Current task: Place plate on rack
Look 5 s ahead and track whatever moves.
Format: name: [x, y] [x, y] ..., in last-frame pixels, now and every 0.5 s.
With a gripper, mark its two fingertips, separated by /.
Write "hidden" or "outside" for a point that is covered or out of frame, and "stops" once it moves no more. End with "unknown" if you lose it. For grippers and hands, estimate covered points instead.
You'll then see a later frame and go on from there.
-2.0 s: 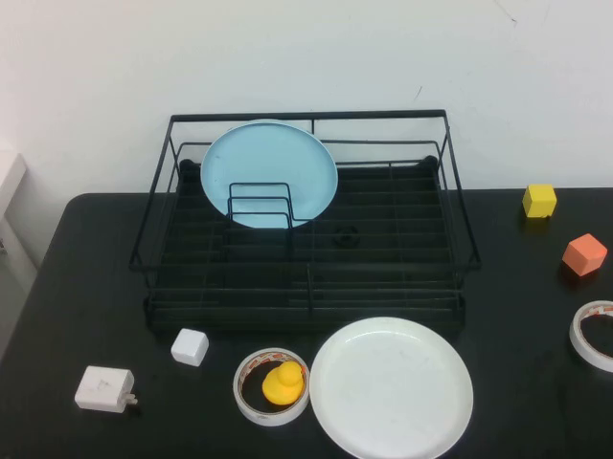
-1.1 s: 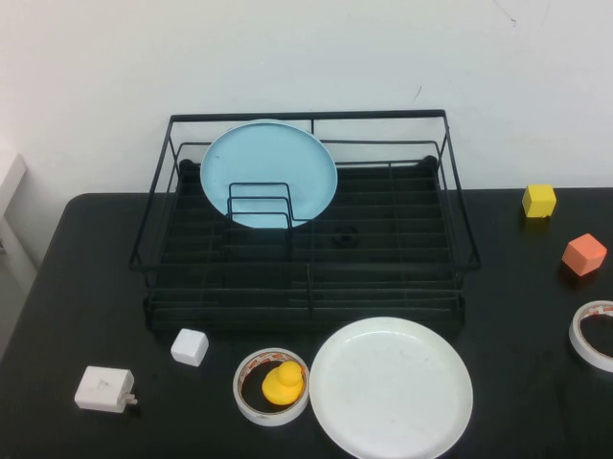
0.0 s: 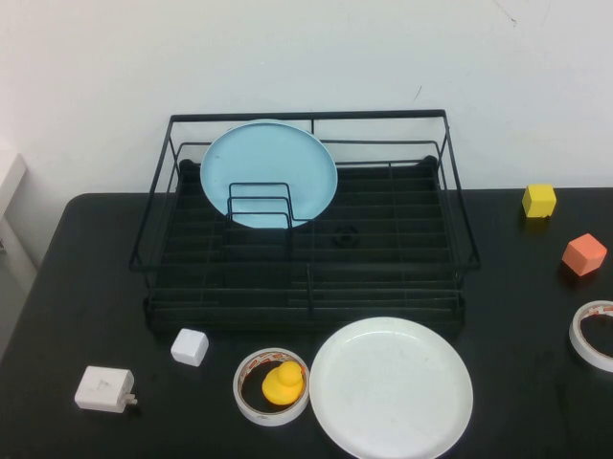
robot's left gripper: outside outside outside outside outside outside outside [73, 370]/[73, 370] [99, 398]/[99, 398] [106, 409]/[106, 409] [104, 402]/[104, 402]
robot's right gripper: outside outside outside outside outside outside outside [581, 328]/[581, 328] [474, 381]/[477, 380] [443, 378]/[476, 374] [464, 395]/[495, 394]

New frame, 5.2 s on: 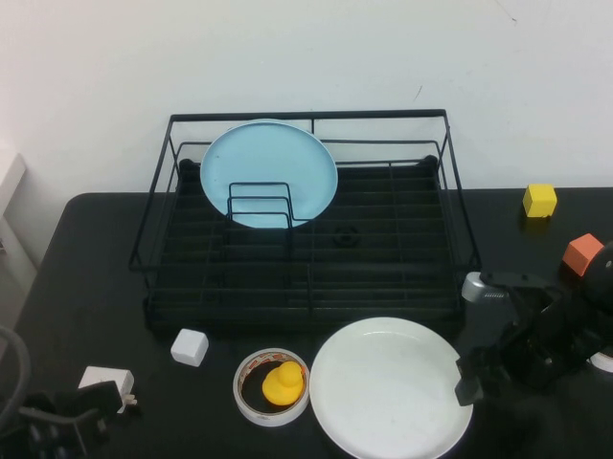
white plate: [392, 390] [392, 390] [385, 391] [380, 397] [385, 371] [351, 355] [303, 372] [300, 390] [287, 386] [183, 241] [167, 136]
yellow rubber duck: [284, 383] [284, 383] [279, 384] [271, 384] [271, 384] hidden hidden hidden hidden [271, 384] [271, 384]
robot's left gripper: [104, 400]/[104, 400] [106, 400]/[106, 400] [107, 399]/[107, 399] [109, 401]/[109, 401] [187, 434]/[187, 434] [183, 415]/[213, 401] [175, 386]/[193, 386] [175, 392]/[183, 393] [186, 404]/[189, 405] [46, 227]/[50, 228] [92, 60]/[95, 63]
robot's right gripper: [460, 402]/[492, 402] [440, 390]/[466, 390] [440, 397]/[463, 396] [446, 404]/[447, 404] [447, 334]/[448, 334] [433, 299]/[434, 299] [392, 316]/[393, 315] [373, 303]/[375, 301] [330, 270]/[338, 245] [380, 171]/[379, 165] outside

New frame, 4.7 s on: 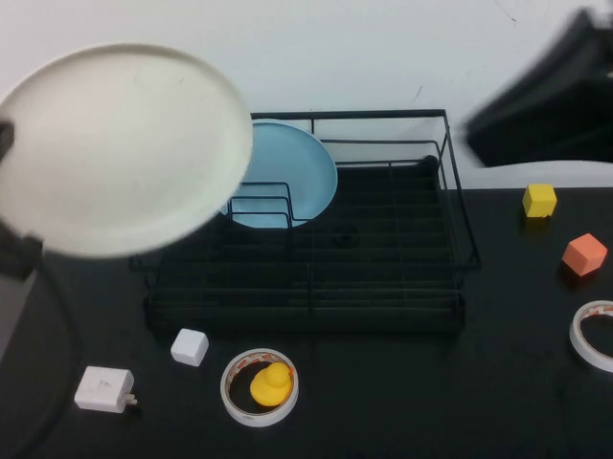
white plate: [120, 150] [199, 126] [248, 144] [249, 135] [238, 149] [224, 162] [255, 167] [263, 185] [266, 191] stops
robot's left gripper: outside [137, 60]/[140, 63] [207, 82]/[209, 84] [217, 75]/[218, 77] [220, 95]/[221, 97] [207, 79]/[229, 113] [232, 96]/[254, 130] [238, 136]/[264, 162] [230, 149]/[259, 173] [182, 101]/[219, 123] [131, 30]/[147, 34]
robot's right gripper: [470, 136]/[470, 135] outside outside outside outside outside outside outside outside outside outside

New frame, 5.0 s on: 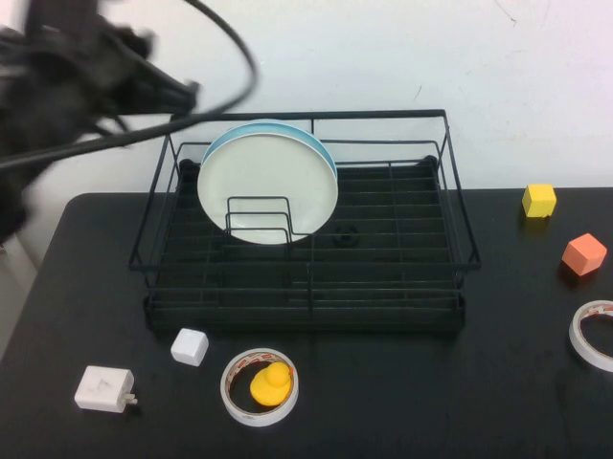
robot's left gripper: [131, 30]/[147, 34] outside outside outside [28, 347]/[28, 347] [51, 408]/[51, 408] [5, 414]/[5, 414] outside [1, 450]/[1, 450] outside outside

